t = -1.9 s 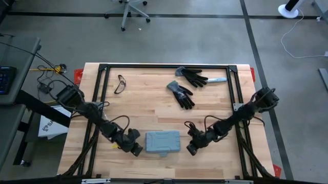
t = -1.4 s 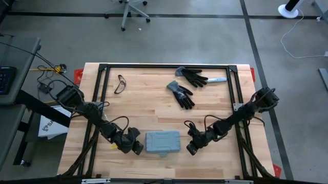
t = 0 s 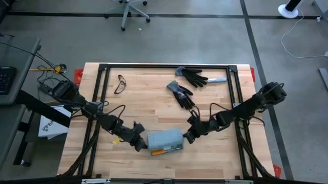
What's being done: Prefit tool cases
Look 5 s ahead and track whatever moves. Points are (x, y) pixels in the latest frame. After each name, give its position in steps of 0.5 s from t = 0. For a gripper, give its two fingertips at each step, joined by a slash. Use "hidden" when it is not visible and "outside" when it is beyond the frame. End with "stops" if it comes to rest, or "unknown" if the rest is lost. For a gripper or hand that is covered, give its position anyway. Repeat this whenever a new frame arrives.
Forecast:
blue-grey tool case: (166, 142) (167, 131) (170, 114) (168, 103) (157, 93) (153, 86) (166, 80) (168, 81) (168, 86) (167, 109) (173, 126)
orange-handled pliers: hidden (167, 135) (168, 119) (166, 107) hidden (149, 89) hidden hidden hidden hidden hidden
orange-handled screwdriver: (164, 151) (168, 140) (172, 122) (169, 111) hidden hidden hidden hidden hidden hidden hidden
hex key set in orange holder: hidden (172, 132) (174, 117) (171, 107) hidden hidden hidden hidden hidden hidden hidden
robot's left gripper: (149, 146)/(149, 146) (153, 134)/(153, 134) (156, 119)/(156, 119) (155, 103)/(155, 103) (159, 88)/(159, 88) (157, 81)/(157, 81) (160, 85)/(160, 85) (158, 83)/(158, 83) (152, 80)/(152, 80) (144, 82)/(144, 82) (149, 98)/(149, 98)
robot's right gripper: (182, 135)/(182, 135) (181, 119)/(181, 119) (178, 99)/(178, 99) (178, 90)/(178, 90) (177, 96)/(177, 96) (175, 99)/(175, 99) (175, 103)/(175, 103) (177, 90)/(177, 90) (166, 82)/(166, 82) (165, 112)/(165, 112) (183, 133)/(183, 133)

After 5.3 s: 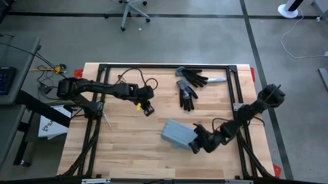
blue-grey tool case: (179, 135) (177, 135) (177, 135) (177, 135) (176, 134) (176, 132) (176, 130) (178, 128) (176, 123) (174, 122) (174, 122)
orange-handled screwdriver: hidden hidden hidden hidden hidden hidden (182, 137) (186, 135) (186, 132) stops
robot's left gripper: (150, 105)/(150, 105) (153, 110)/(153, 110) (161, 107)/(161, 107) (169, 111)/(169, 111) (162, 120)/(162, 120) (156, 129)/(156, 129) (160, 136)/(160, 136) (158, 136)/(158, 136) (150, 125)/(150, 125) (156, 122)/(156, 122) (155, 132)/(155, 132)
robot's right gripper: (190, 145)/(190, 145) (186, 144)/(186, 144) (186, 151)/(186, 151) (187, 154)/(187, 154) (186, 146)/(186, 146) (186, 137)/(186, 137) (180, 127)/(180, 127) (173, 117)/(173, 117) (170, 111)/(170, 111) (175, 110)/(175, 110) (190, 112)/(190, 112)

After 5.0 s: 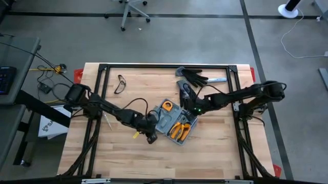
orange-handled pliers: (178, 129) (175, 130) (174, 130) (174, 130) (174, 130) (174, 130) (175, 130) (174, 127) (172, 121) (164, 113) (153, 102)
orange-handled screwdriver: (187, 131) (183, 135) (180, 137) (181, 137) (181, 137) (181, 136) (181, 136) (180, 136) (178, 138) stops
hex key set in orange holder: (187, 125) (185, 130) (183, 133) (183, 132) (184, 132) (183, 132) (183, 131) (182, 132) stops
robot's left gripper: (155, 132)/(155, 132) (156, 123)/(156, 123) (157, 117)/(157, 117) (162, 120)/(162, 120) (163, 125)/(163, 125) (166, 124)/(166, 126) (169, 125)/(170, 131) (166, 124)/(167, 125) (169, 123)/(170, 124) (154, 98)/(155, 99) (144, 92)/(145, 93)
robot's right gripper: (190, 112)/(190, 112) (188, 126)/(188, 126) (188, 132)/(188, 132) (192, 127)/(192, 127) (189, 129)/(189, 129) (188, 127)/(188, 127) stops

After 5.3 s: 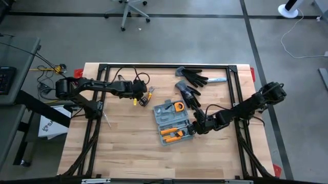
orange-handled screwdriver: (177, 139) (177, 139) (177, 139) (177, 139) (177, 139) (177, 139) (174, 135) (172, 125) (180, 113) (195, 103) (195, 103)
hex key set in orange holder: (180, 133) (180, 133) (180, 133) (180, 133) (180, 133) (180, 133) (179, 127) (178, 124) stops
robot's left gripper: (140, 92)/(141, 94) (149, 97)/(152, 100) (160, 108)/(162, 112) (159, 118)/(161, 122) (159, 119)/(161, 123) (159, 118)/(161, 123) (159, 119)/(161, 124) (157, 119)/(158, 124) (156, 121)/(158, 126) (155, 120)/(158, 125) (156, 118)/(158, 123)
robot's right gripper: (190, 125)/(190, 125) (190, 125)/(190, 125) (184, 122)/(184, 122) (185, 133)/(185, 133) (187, 137)/(187, 134) (190, 136)/(190, 132) (186, 137)/(187, 136) (182, 138)/(182, 137) (197, 112)/(198, 111) (200, 115)/(203, 114) (186, 119)/(189, 117)

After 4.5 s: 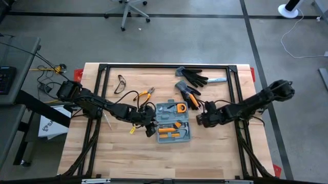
hex key set in orange holder: (178, 124) (177, 124) (177, 124) (176, 123) (175, 121) (175, 121) (174, 121) (172, 120) (172, 118) (176, 110) (182, 98)
robot's left gripper: (155, 120)/(158, 125) (156, 118)/(158, 123) (156, 118)/(158, 123) (156, 120)/(158, 124) (162, 127)/(164, 131) (162, 126)/(164, 131) (164, 121)/(166, 125) (167, 118)/(170, 122) (167, 121)/(169, 125) (163, 126)/(164, 130) (162, 127)/(164, 131)
robot's right gripper: (200, 115)/(203, 114) (186, 119)/(189, 117) (180, 125)/(183, 124) (174, 123)/(177, 122) (172, 119)/(175, 118) (172, 121)/(175, 120) (171, 124)/(174, 123) (173, 121)/(174, 120) (171, 119)/(172, 119) (180, 100)/(180, 100) (186, 87)/(186, 87)

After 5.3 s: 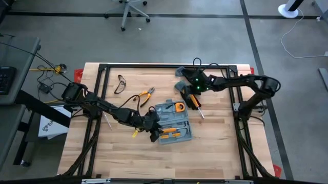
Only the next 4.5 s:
robot's left gripper: (162, 127)/(164, 131) (160, 127)/(162, 131) (163, 123)/(164, 127) (168, 109)/(170, 112) (166, 109)/(168, 113) (163, 108)/(164, 112) (160, 106)/(162, 110) (158, 107)/(160, 111) stops
robot's right gripper: (186, 92)/(186, 92) (188, 89)/(190, 88) (183, 102)/(184, 102) (186, 110)/(187, 109) (185, 106)/(187, 106) (176, 110)/(178, 109) (173, 105)/(174, 103) (168, 107)/(167, 105) (169, 110)/(169, 108) (167, 110)/(167, 108)

